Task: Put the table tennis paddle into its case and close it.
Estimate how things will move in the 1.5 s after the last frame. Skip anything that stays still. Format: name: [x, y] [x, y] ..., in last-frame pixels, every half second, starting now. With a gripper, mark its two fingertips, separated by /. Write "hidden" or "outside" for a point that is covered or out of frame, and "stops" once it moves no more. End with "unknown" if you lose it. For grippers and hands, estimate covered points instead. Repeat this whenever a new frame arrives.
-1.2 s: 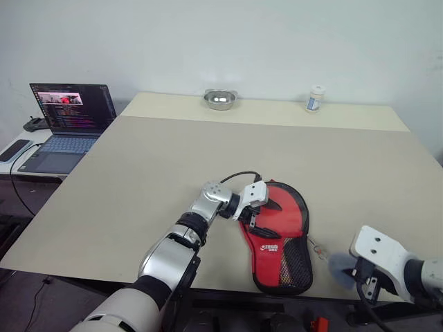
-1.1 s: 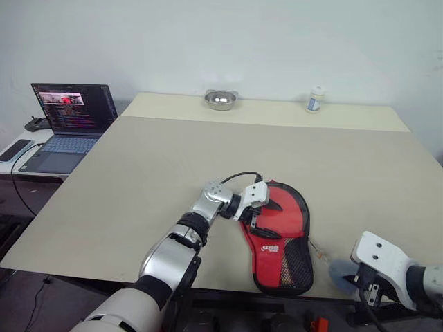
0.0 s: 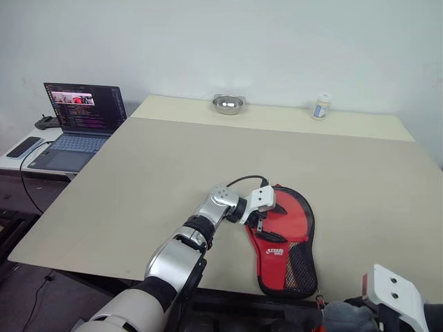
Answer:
blue-gray plush zipper charm: [347, 320] [307, 316] [303, 318] [301, 315]
left gripper: [287, 213]/[288, 241] [284, 212]/[284, 240] [226, 186]/[231, 213] [214, 181]/[224, 207]
right gripper: [338, 304]/[334, 318] [352, 236]/[336, 264] [319, 185]/[302, 207] [316, 178]/[302, 196]

